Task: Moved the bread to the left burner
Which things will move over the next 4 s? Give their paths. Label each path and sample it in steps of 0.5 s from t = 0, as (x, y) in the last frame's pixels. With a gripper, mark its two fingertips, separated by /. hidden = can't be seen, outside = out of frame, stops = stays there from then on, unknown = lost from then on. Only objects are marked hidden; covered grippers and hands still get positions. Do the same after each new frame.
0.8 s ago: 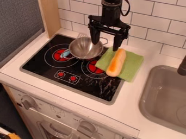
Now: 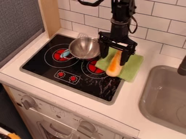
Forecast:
toy bread loaf: (117, 63) (116, 62) (116, 56) (81, 40) (52, 38) (43, 44) (46, 48) (48, 51) (50, 53)
black robot gripper: (103, 58)/(122, 65) (108, 63)/(123, 70) (108, 56)/(124, 62) (75, 40)/(90, 46) (47, 38)/(61, 44) (38, 44)/(51, 50) (38, 44)/(52, 50) (37, 40)/(52, 48) (36, 39)/(52, 47)

